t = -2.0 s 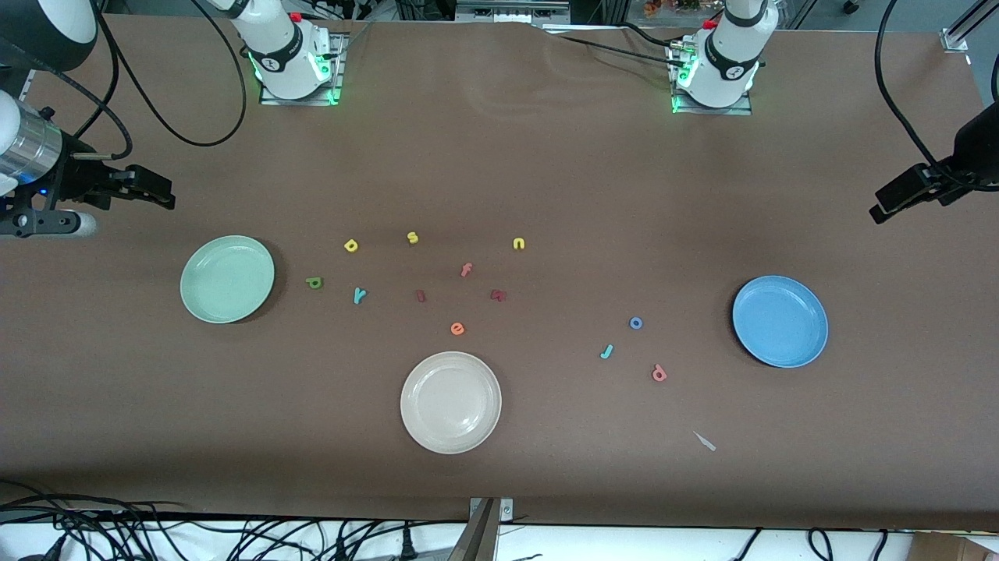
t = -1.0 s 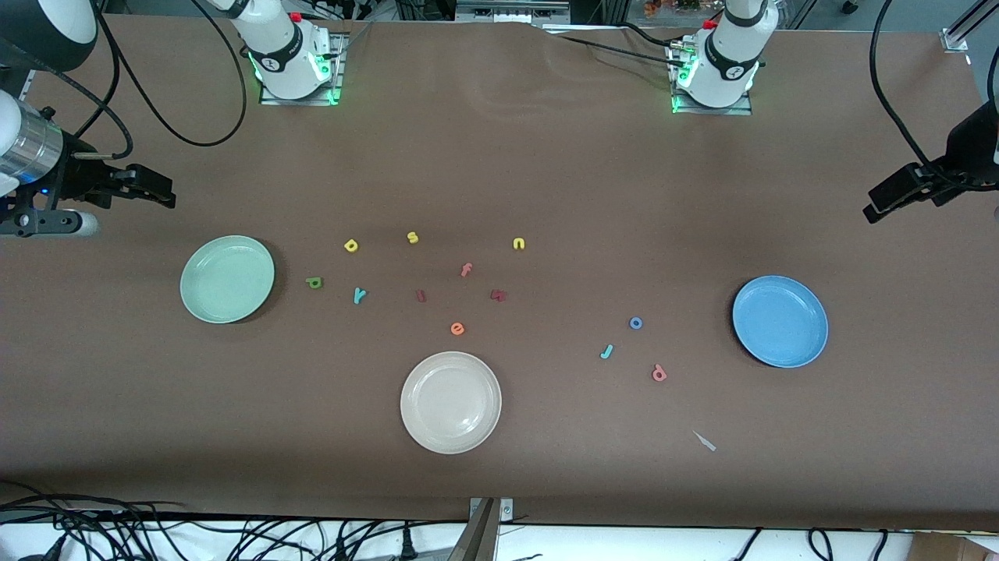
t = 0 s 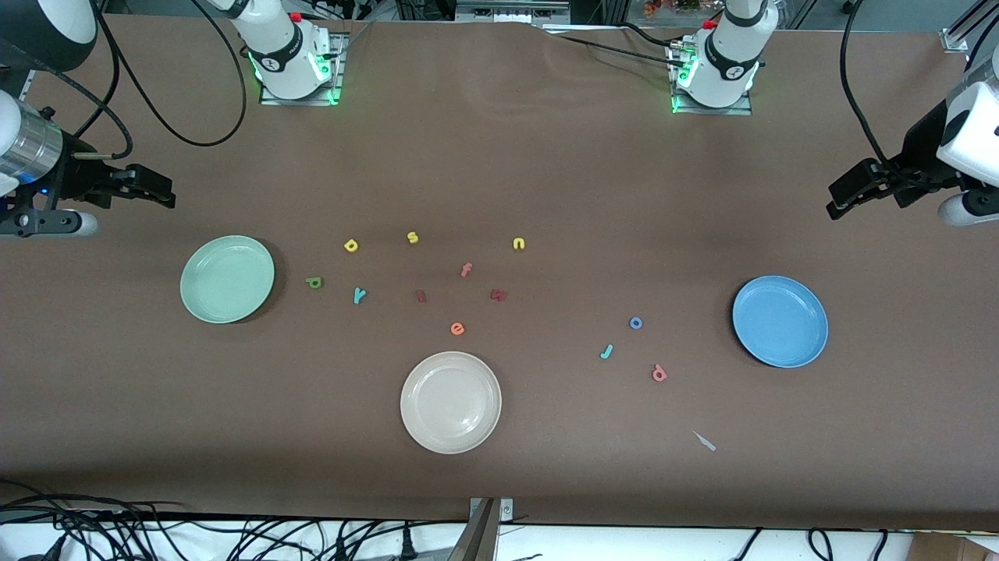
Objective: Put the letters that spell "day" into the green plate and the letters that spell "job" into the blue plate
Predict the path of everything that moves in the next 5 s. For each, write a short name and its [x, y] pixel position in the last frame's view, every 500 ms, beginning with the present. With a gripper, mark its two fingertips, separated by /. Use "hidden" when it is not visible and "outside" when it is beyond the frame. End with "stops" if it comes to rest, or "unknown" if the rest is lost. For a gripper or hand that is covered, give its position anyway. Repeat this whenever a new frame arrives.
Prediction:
robot's left gripper: [832, 212]/[894, 201] [834, 216]/[897, 204] [789, 222]/[849, 214] [804, 199]/[866, 196] [794, 190]/[856, 190] [791, 190]/[853, 190] [791, 189]/[852, 190] [793, 200]/[854, 201] stops

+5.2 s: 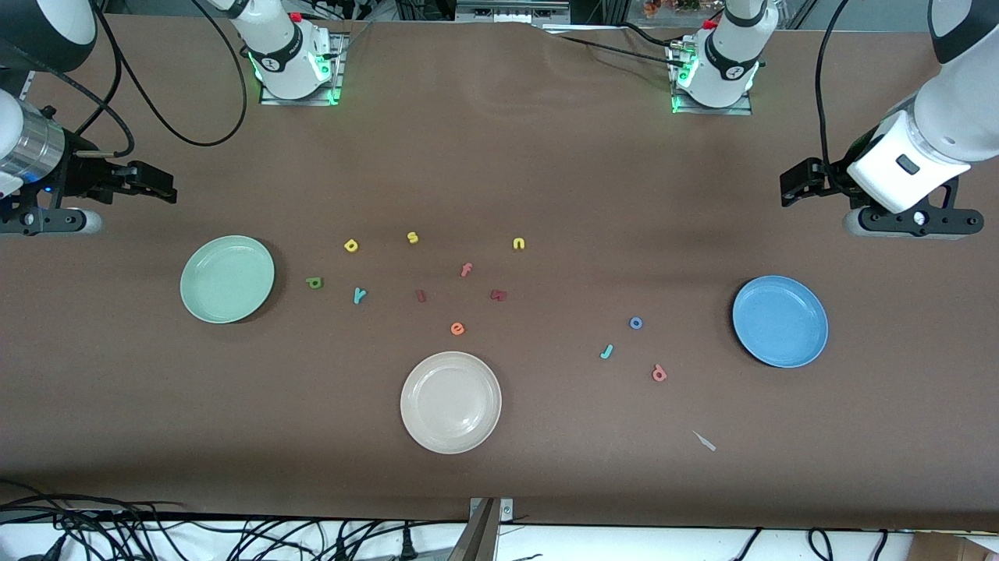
robot's left gripper: [786, 199]/[848, 201] [787, 201]/[850, 204] [790, 205]/[852, 207] [789, 207]/[853, 210] [789, 208]/[852, 210] [780, 206]/[843, 210] [760, 201]/[825, 208] [769, 203]/[834, 208] [783, 198]/[849, 202] [791, 195]/[855, 198] [803, 193]/[866, 195]
robot's right gripper: [115, 198]/[173, 198] [129, 205]/[185, 203] [166, 216]/[217, 215] [236, 227]/[284, 231] [296, 243]/[340, 250] [317, 242]/[356, 248] [328, 239]/[365, 243] [333, 239]/[367, 242] [339, 241]/[364, 244] stops

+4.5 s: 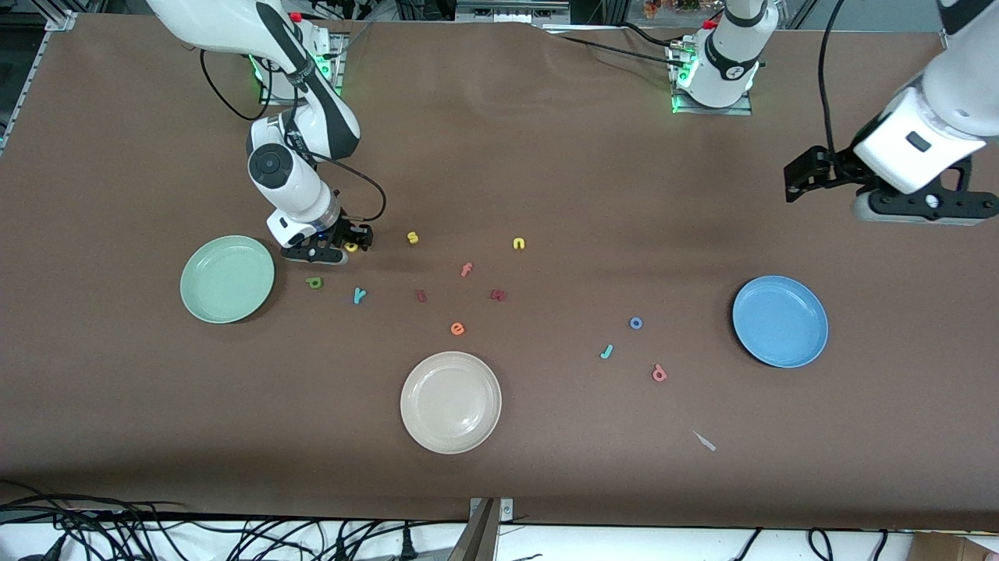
robot's left gripper: [790, 195]/[855, 198] [804, 193]/[866, 195] [800, 191]/[863, 193] [802, 188]/[864, 190] [785, 198]/[844, 200] [784, 203]/[842, 204] [760, 210]/[818, 214] [683, 250]/[730, 256] [624, 280]/[664, 289] [615, 304]/[654, 314] [615, 310]/[648, 319]
robot's right gripper: [340, 245]/[365, 247] [342, 247]/[366, 249] [345, 248]/[363, 250] [346, 249]/[360, 250] [347, 250]/[360, 252] [343, 250]/[356, 252] [290, 262]/[304, 261] [236, 268]/[250, 267] [223, 279]/[260, 274] [254, 279]/[295, 279] [308, 275]/[347, 283]

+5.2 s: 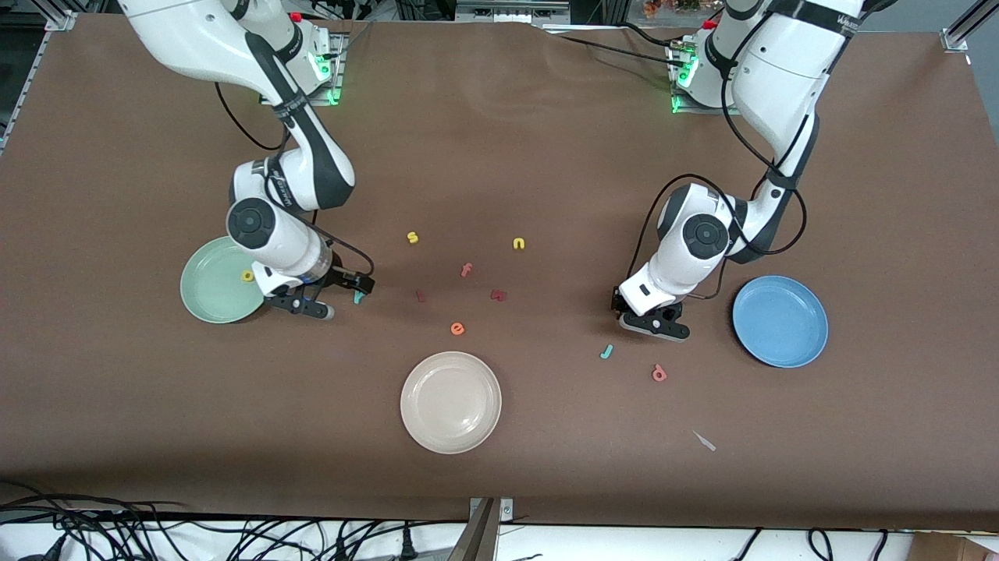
robot's left gripper: [618, 313]/[645, 320] [625, 318]/[637, 321] [671, 319]/[683, 323] [767, 299]/[781, 306] [745, 294]/[780, 312] [666, 341]/[697, 362] [648, 361]/[679, 380] [643, 361]/[673, 378] [649, 366]/[663, 374] [650, 368]/[662, 375] [657, 363]/[669, 370]
robot's right gripper: [326, 280]/[364, 289] [340, 287]/[376, 297] [344, 288]/[373, 296] [348, 290]/[368, 295] [351, 291]/[362, 294] [352, 293]/[363, 296] [351, 295]/[361, 297] [327, 298]/[339, 301] [288, 298]/[300, 298] [245, 283]/[257, 282] [234, 273]/[246, 272]

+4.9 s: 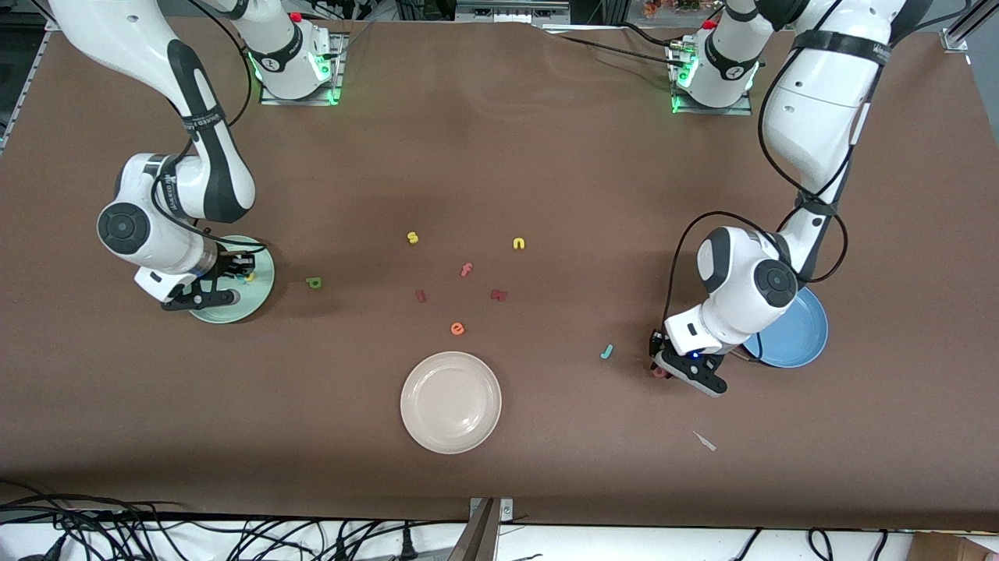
red letter b: [657, 369] [707, 335] [750, 312] [777, 301] hidden hidden [782, 299] [782, 299] [782, 299] hidden hidden
robot's left gripper: [655, 364]/[667, 372] [697, 333]/[709, 340] [762, 297]/[775, 303] [761, 288]/[789, 304] [662, 301]/[695, 319] [604, 328]/[635, 346] [586, 337]/[616, 356] [593, 345]/[619, 362] [603, 355]/[609, 359] [647, 349]/[653, 353] [746, 310]/[752, 314]
robot's right gripper: [234, 274]/[246, 273] [225, 274]/[255, 270] [247, 275]/[289, 268] [261, 281]/[299, 262] [275, 289]/[310, 264] [280, 291]/[311, 263] [282, 293]/[311, 264] [286, 293]/[312, 262] [297, 291]/[319, 263] stops

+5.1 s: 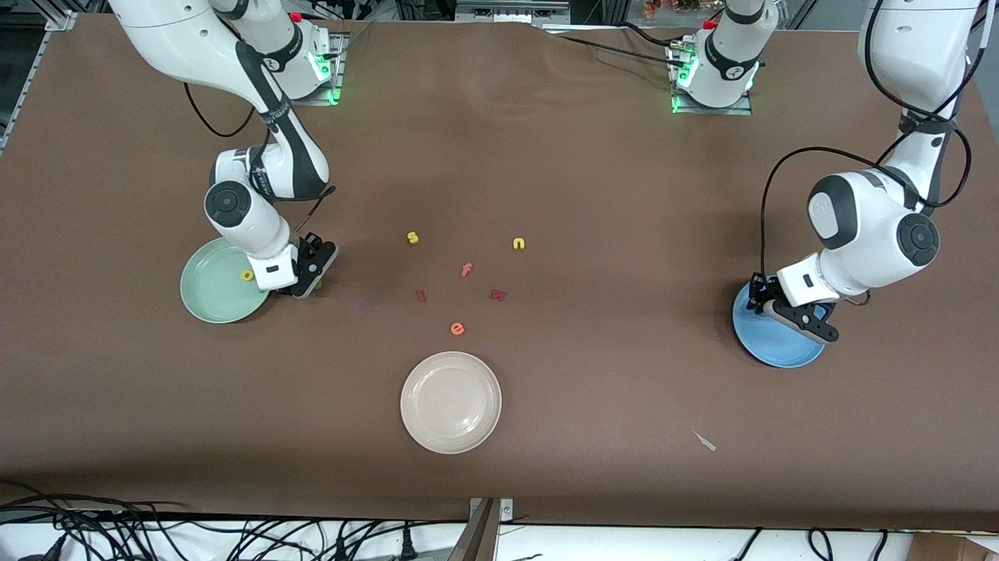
green letter a: [314, 282] [316, 283] [318, 284] [318, 286] hidden hidden hidden hidden hidden hidden [233, 270]
robot's left gripper: [750, 305]/[756, 308] [738, 295]/[763, 309] [758, 277]/[797, 297] [809, 228]/[858, 251] [879, 124]/[943, 147] [863, 133]/[926, 138] [850, 140]/[915, 147] stops
robot's right gripper: [304, 288]/[318, 269] [307, 287]/[318, 271] [312, 282]/[315, 278] [312, 282]/[315, 279] [309, 280]/[311, 276] [250, 266]/[253, 263] [216, 263]/[230, 255] [230, 257]/[273, 245] [252, 232]/[300, 227] [236, 204]/[290, 197] [146, 186]/[207, 187]

